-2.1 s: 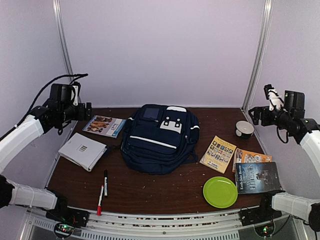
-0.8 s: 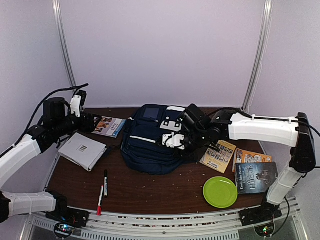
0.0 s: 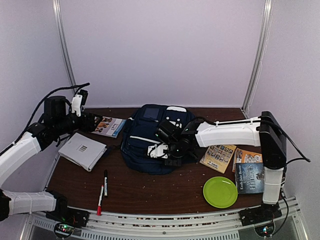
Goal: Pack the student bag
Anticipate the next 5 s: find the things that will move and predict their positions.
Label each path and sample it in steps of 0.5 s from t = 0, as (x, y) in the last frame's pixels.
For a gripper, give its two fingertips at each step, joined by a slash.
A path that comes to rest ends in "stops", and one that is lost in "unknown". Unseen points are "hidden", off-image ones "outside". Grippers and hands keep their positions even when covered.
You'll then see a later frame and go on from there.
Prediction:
navy blue backpack: (160, 139) (160, 139) (160, 141) (160, 150) (161, 159) stops
robot's left gripper: (90, 115)/(102, 118) (90, 115)/(102, 117) (90, 115)/(101, 117) (92, 115)/(102, 118) (93, 118)/(103, 120) (90, 121)/(100, 123) (86, 142)/(93, 142) (95, 176)/(101, 176) (93, 196)/(103, 199) (95, 203)/(103, 204) (95, 204)/(101, 205)
robot's right gripper: (166, 165)/(167, 155) (166, 166)/(166, 155) (165, 158)/(165, 156) (174, 160)/(174, 158) (178, 181)/(177, 177) (201, 144)/(204, 133) (222, 130)/(227, 124) (220, 131)/(225, 124) (219, 132)/(224, 125) stops

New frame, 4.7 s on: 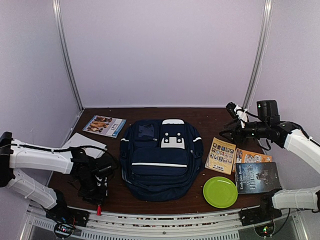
red-capped white marker: (101, 200) (100, 200) (103, 196) (122, 170) (142, 145) (158, 129) (161, 125) (163, 123) (152, 130) (122, 146) (100, 156)
robot's left gripper: (95, 204)/(102, 205) (96, 204)/(100, 205) (96, 204)/(98, 205) (102, 176)/(104, 176) (141, 145)/(143, 146) (160, 139)/(161, 139) (162, 137)/(166, 140) (165, 138)/(166, 139) (158, 145)/(159, 146) (116, 162)/(118, 163) (97, 171)/(99, 172)
robot's right gripper: (219, 133)/(224, 126) (220, 135)/(224, 127) (220, 135)/(224, 127) (218, 130)/(222, 123) (182, 119)/(186, 114) (159, 119)/(162, 118) (158, 114)/(158, 114) (159, 104)/(159, 104) (170, 102)/(172, 102) (183, 156)/(184, 148) (170, 180)/(169, 168)

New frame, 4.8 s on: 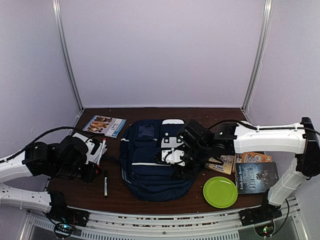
red-capped white marker: (101, 155) (99, 156) (102, 154) (110, 156) (138, 168) (152, 169) (158, 167) (159, 160) hidden hidden hidden
robot's left gripper: (98, 171)/(100, 172) (96, 171)/(99, 172) (95, 168)/(98, 169) (104, 169)/(106, 171) (130, 180)/(131, 184) (142, 169)/(142, 173) (145, 162)/(145, 165) (145, 155)/(145, 158) (145, 152)/(145, 159) (142, 147)/(143, 156) (119, 156)/(124, 164)
robot's right gripper: (172, 177)/(172, 166) (167, 177)/(168, 166) (169, 175)/(169, 168) (169, 157)/(169, 155) (166, 149)/(166, 148) (164, 153)/(164, 151) (163, 151)/(164, 150) (163, 151)/(163, 150) (164, 151)/(164, 149) (164, 149)/(164, 147) (166, 163)/(166, 161)

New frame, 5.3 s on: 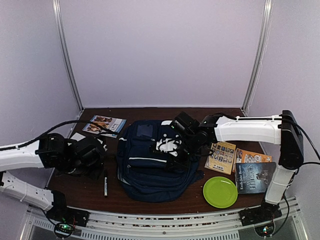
black-capped white marker: (106, 184) (106, 184) (106, 184) (106, 184) (106, 184) (106, 184) (105, 182) (107, 173) (121, 160) hidden hidden
robot's left gripper: (94, 165)/(103, 169) (98, 193)/(107, 193) (104, 191)/(112, 191) (104, 190)/(110, 189) (103, 187)/(108, 187) (105, 188)/(109, 188) (106, 189)/(108, 189) (102, 175)/(104, 175) (135, 164)/(136, 165) (150, 164)/(150, 166) (157, 158)/(157, 160)
robot's right gripper: (166, 169)/(166, 168) (167, 169)/(167, 168) (167, 168)/(167, 167) (167, 168)/(167, 167) (167, 168)/(167, 167) (167, 168)/(167, 167) (167, 168)/(167, 167) (167, 168)/(167, 167) (167, 152)/(168, 151) (168, 147)/(168, 145) (167, 146)/(168, 144)

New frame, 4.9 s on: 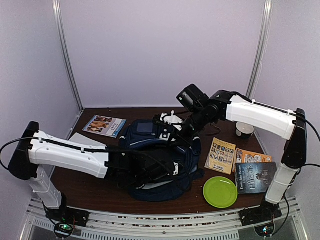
navy blue backpack: (160, 160) (161, 160) (162, 159) (162, 159) (161, 159) (161, 158) (160, 158) (159, 151) (157, 143) stops
robot's left gripper: (155, 160)/(155, 161) (158, 148)/(158, 150) (158, 144)/(158, 152) (152, 138)/(154, 148) (131, 150)/(134, 159) (117, 155)/(124, 159) (122, 166)/(128, 169) (126, 171)/(132, 174) (128, 162)/(132, 163) (129, 147)/(129, 147) (138, 152)/(138, 152)
robot's right gripper: (168, 146)/(168, 145) (168, 146)/(168, 145) (168, 145)/(168, 144) (168, 144)/(168, 143) (169, 151)/(170, 150) (174, 168)/(174, 159) (189, 178)/(188, 160) (188, 160)/(190, 146) (185, 137)/(191, 125) (150, 158)/(153, 152) (143, 160)/(148, 153)

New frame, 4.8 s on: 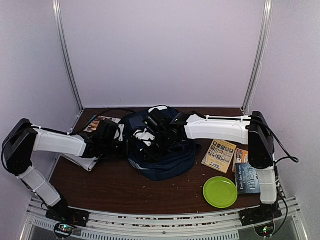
robot's left gripper: (134, 148)/(134, 148) (138, 153)/(138, 153) (139, 154)/(139, 154) (139, 155)/(139, 155) (139, 155)/(139, 155) (140, 155)/(140, 155) (139, 155)/(139, 155) (140, 155)/(140, 155) (141, 155)/(141, 155) (138, 154)/(139, 154) (144, 149)/(151, 160)
robot's right gripper: (143, 160)/(148, 154) (144, 162)/(148, 156) (143, 165)/(148, 159) (144, 163)/(148, 159) (147, 161)/(148, 159) (152, 164)/(155, 160) (148, 164)/(151, 160) (155, 162)/(156, 161) (171, 159)/(171, 158) (185, 153)/(186, 152) (183, 153)/(183, 152)

